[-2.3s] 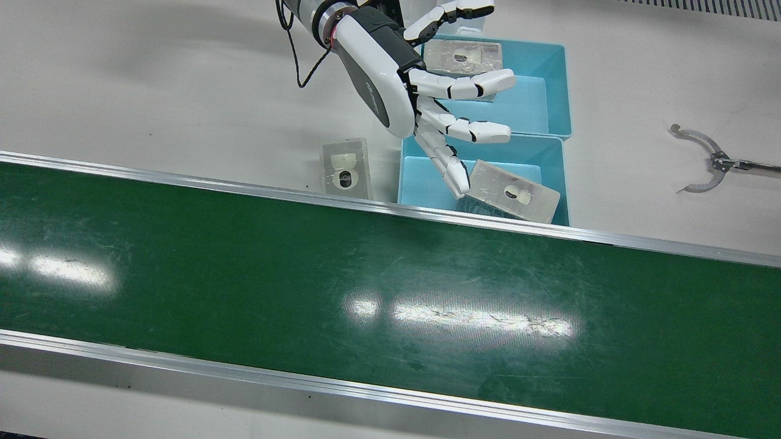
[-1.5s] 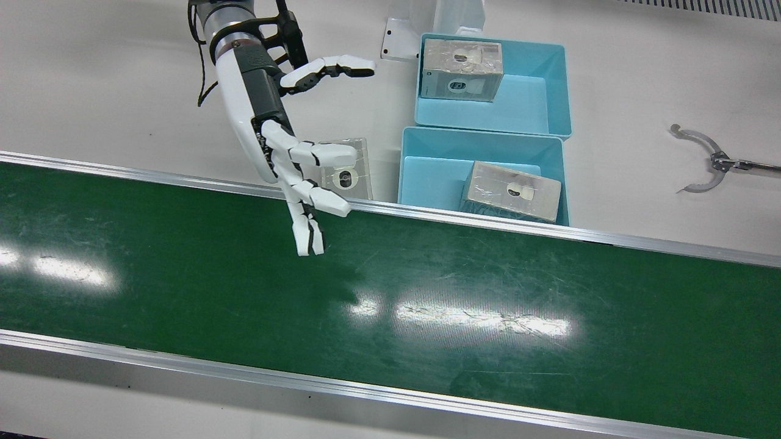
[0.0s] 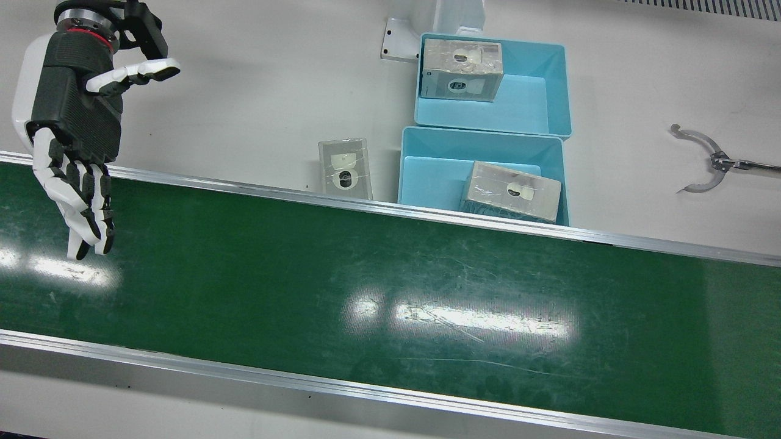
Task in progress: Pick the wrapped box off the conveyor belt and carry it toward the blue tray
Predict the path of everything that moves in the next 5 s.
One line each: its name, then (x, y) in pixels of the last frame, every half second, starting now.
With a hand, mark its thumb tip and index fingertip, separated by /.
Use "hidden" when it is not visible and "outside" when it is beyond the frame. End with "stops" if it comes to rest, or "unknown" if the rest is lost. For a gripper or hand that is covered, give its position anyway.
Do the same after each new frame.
white plastic-wrapped box: hidden hidden hidden hidden hidden (775, 348) (758, 343) (741, 339) (721, 335) (697, 330) (668, 325)
five-fingered robot hand: (179, 67)/(96, 239) (212, 114)/(142, 239) (213, 162)/(143, 323) (222, 163)/(154, 327) (235, 151)/(171, 307) (248, 139)/(187, 287) (266, 140)/(212, 282) (283, 142)/(237, 278) (298, 145)/(257, 278) (307, 152)/(269, 283) (314, 165)/(277, 296)

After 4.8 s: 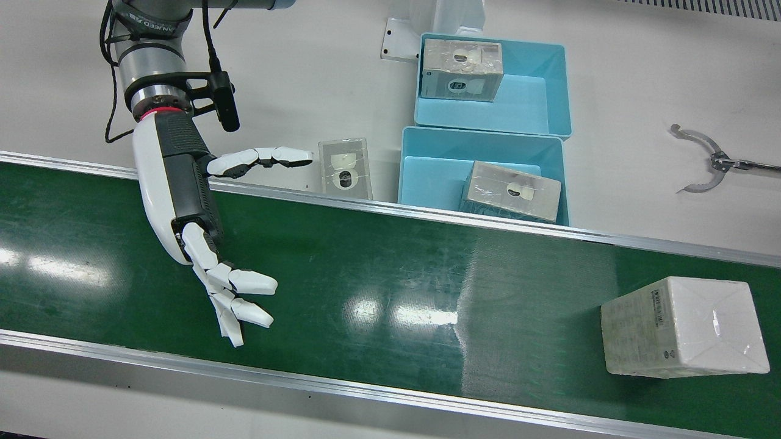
white plastic-wrapped box: (682, 327) (646, 322) (611, 317) (580, 313) (549, 308) (514, 303) (477, 298) (447, 294) (418, 290) (385, 286) (353, 282)
five-fingered robot hand: (312, 156)/(276, 287) (316, 178)/(278, 310) (319, 196)/(280, 328) (322, 196)/(286, 325) (324, 196)/(291, 322) (325, 198)/(288, 332) (327, 200)/(283, 344) (329, 202)/(284, 346) (332, 203)/(291, 342) (335, 206)/(297, 339) (336, 209)/(300, 338)

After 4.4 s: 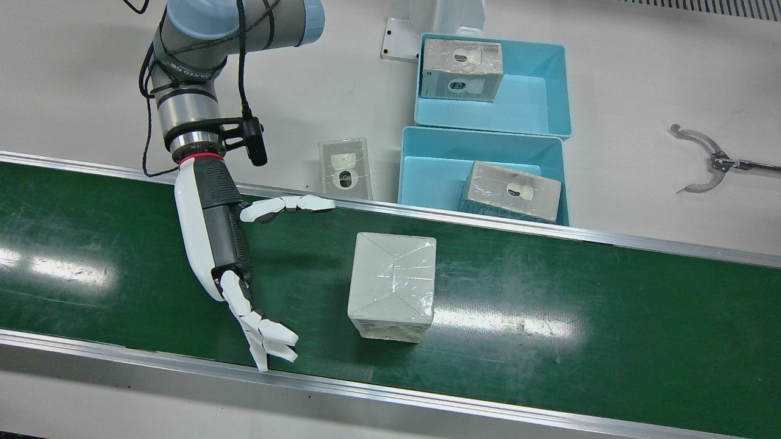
white plastic-wrapped box: (392, 287) (359, 283) (327, 278) (312, 267) (359, 200) (439, 100) (460, 70) (482, 40) (503, 10) (508, 39) (513, 69)
five-fingered robot hand: (334, 205)/(297, 339) (336, 208)/(300, 338) (337, 212)/(303, 337) (334, 212)/(310, 320) (358, 152)/(364, 252) (403, 54)/(447, 159) (427, 36)/(472, 122) (452, 18)/(497, 85) (476, 0)/(522, 49) (487, 0)/(538, 48) (499, 0)/(554, 48)

